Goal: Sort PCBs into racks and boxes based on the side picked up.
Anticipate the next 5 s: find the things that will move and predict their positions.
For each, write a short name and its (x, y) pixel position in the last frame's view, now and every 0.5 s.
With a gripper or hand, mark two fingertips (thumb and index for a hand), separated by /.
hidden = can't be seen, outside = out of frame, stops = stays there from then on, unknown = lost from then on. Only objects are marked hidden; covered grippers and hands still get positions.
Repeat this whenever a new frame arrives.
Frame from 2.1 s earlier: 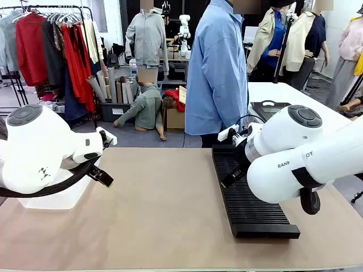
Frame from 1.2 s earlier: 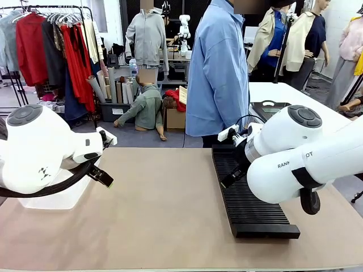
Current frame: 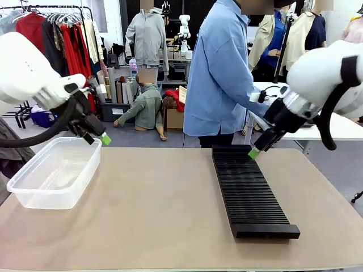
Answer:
black tray: (278, 112) (276, 101) (241, 108) (203, 114) (167, 125) (164, 128) (172, 129) (175, 130) (171, 134) stops
green circuit board: hidden (278, 108) (231, 109) (189, 115) (153, 125) (148, 124) (157, 117) (171, 121) (168, 130) stops
green circuit board: hidden (269, 98) (248, 106) (215, 114) (182, 123) (180, 128) (188, 129) (191, 130) (187, 131) stops
hand on the left: outside (272, 109)/(269, 114) (214, 106)/(211, 111) (189, 108)/(173, 114) (163, 121)/(142, 124) (150, 120)/(148, 118) (157, 112)/(164, 109) (171, 115)/(176, 112) (168, 122)/(171, 121) stops
hand on the right: outside (271, 88)/(265, 92) (263, 99)/(260, 103) (231, 108)/(235, 113) (202, 117)/(204, 124) (195, 125)/(202, 130) (202, 126)/(210, 130) (205, 128)/(214, 133) (200, 128)/(209, 132) stops
robot's left gripper: (107, 142)/(93, 142) (85, 120)/(76, 129) (57, 117)/(54, 126) (49, 126)/(47, 134) (50, 128)/(49, 137) (49, 130)/(48, 141) (46, 132)/(45, 142) stops
robot's right gripper: (264, 150)/(252, 156) (274, 145)/(274, 133) (298, 148)/(307, 128) (306, 144)/(317, 123) (304, 140)/(315, 119) (303, 140)/(309, 121) (301, 138)/(307, 119) (301, 139)/(307, 120) (301, 139)/(307, 120) (299, 139)/(305, 120) (276, 131)/(282, 112)

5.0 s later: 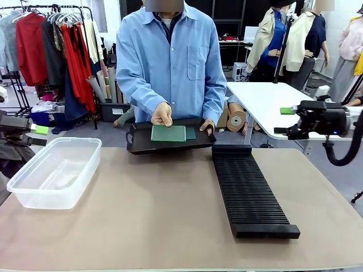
green circuit board: (168, 133) (171, 135) (172, 134) (174, 134) (176, 135) (179, 137) (180, 138) (180, 138) (178, 136) stops
hand on the left: (169, 125)/(171, 124) (172, 126)/(174, 124) (172, 126)/(174, 124) (174, 126)/(176, 124) (176, 127)/(177, 125) (178, 129)/(179, 127) (179, 130)/(180, 128) (179, 130)/(180, 127) (178, 129)/(179, 126) stops
robot's right gripper: (276, 131)/(282, 112) (248, 128)/(250, 109) (231, 137)/(231, 119) (217, 139)/(218, 122) (206, 142)/(206, 125) (196, 140)/(197, 124) (188, 141)/(190, 125) (186, 141)/(188, 126) (184, 139)/(185, 131) (184, 136)/(184, 136) (184, 137)/(184, 136)

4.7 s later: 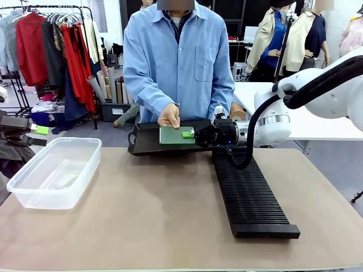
black tray: (173, 138) (172, 138) (171, 138) (169, 138) (165, 136) (164, 136) (166, 135) (170, 134) (167, 133) (163, 133) (161, 133)
green circuit board: (177, 135) (177, 135) (178, 135) (178, 135) (178, 135) (178, 135) (178, 135) (199, 130) (227, 133) (241, 132) (244, 133)
green circuit board: hidden hidden hidden hidden hidden hidden hidden (188, 133) (185, 134) (181, 133) (179, 133)
hand on the left: (176, 127)/(178, 125) (176, 126)/(176, 126) (176, 125)/(174, 126) (136, 130)/(129, 138) (124, 133)/(123, 140) (123, 132)/(124, 139) (125, 130)/(127, 137) (130, 128)/(132, 135) (127, 128)/(128, 135) (122, 128)/(124, 135) (120, 129)/(122, 135)
robot's right gripper: (184, 136)/(184, 136) (184, 137)/(184, 136) (184, 137)/(184, 136) (184, 137)/(184, 136) (184, 137)/(184, 136) (184, 137)/(184, 136) (184, 137)/(184, 136) (204, 132)/(204, 132) (233, 134)/(233, 133) (246, 134)/(246, 134) (250, 134)/(250, 134)

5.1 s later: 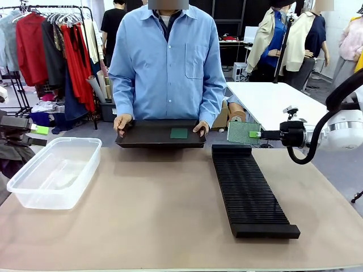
green circuit board: (244, 133) (242, 137) (240, 139) (239, 141) (239, 142) (238, 147) (237, 152) (236, 155) stops
robot's right gripper: (250, 134)/(250, 134) (246, 141)/(246, 142) (246, 142)/(246, 142) (245, 144)/(245, 144) (244, 144)/(244, 144) (243, 148)/(243, 148) (243, 152)/(243, 153) (242, 157)/(242, 157) stops

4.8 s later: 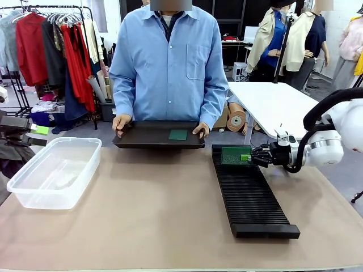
green circuit board: (178, 135) (177, 135) (177, 136) (177, 136) (177, 136) (177, 137) (177, 137) (178, 136) (176, 133) (175, 128) (167, 116)
hand on the right: (193, 133)/(201, 137) (193, 133)/(201, 137) (192, 133)/(200, 138) (192, 134)/(200, 138) (189, 133)/(198, 138) (182, 133)/(194, 137) (176, 132)/(190, 136) (176, 132)/(190, 134) (178, 128)/(186, 128) (177, 121)/(177, 121) (168, 110)/(165, 109)
robot's right gripper: (242, 157)/(242, 157) (243, 158)/(243, 159) (243, 158)/(243, 158) (242, 158)/(243, 158) (241, 159)/(241, 159) (242, 159)/(242, 159) (244, 156)/(246, 160) (247, 153)/(251, 160) stops

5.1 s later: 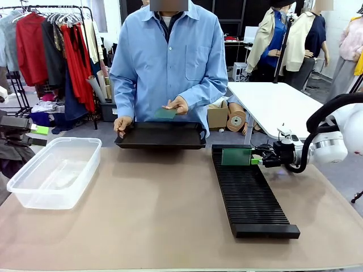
green circuit board: (166, 113) (163, 114) (165, 125) (166, 131) (164, 130) (162, 129) (162, 130) stops
hand on the right: (166, 108)/(163, 107) (162, 107)/(160, 104) (164, 115)/(161, 111) (164, 120)/(162, 116) (162, 119)/(160, 115) (161, 118)/(158, 114) (162, 119)/(159, 114) stops
robot's left gripper: (46, 132)/(45, 143) (46, 132)/(45, 143) (46, 132)/(45, 143) (46, 132)/(45, 143) (46, 132)/(45, 143) (46, 132)/(45, 143) (46, 132)/(45, 143) (46, 132)/(45, 143) (48, 131)/(47, 142) (82, 136)/(81, 149) (110, 135)/(111, 149)
robot's right gripper: (247, 153)/(253, 161) (249, 152)/(254, 160) (265, 138)/(274, 144) (270, 139)/(280, 138) (262, 142)/(271, 132) (267, 142)/(272, 128) stops

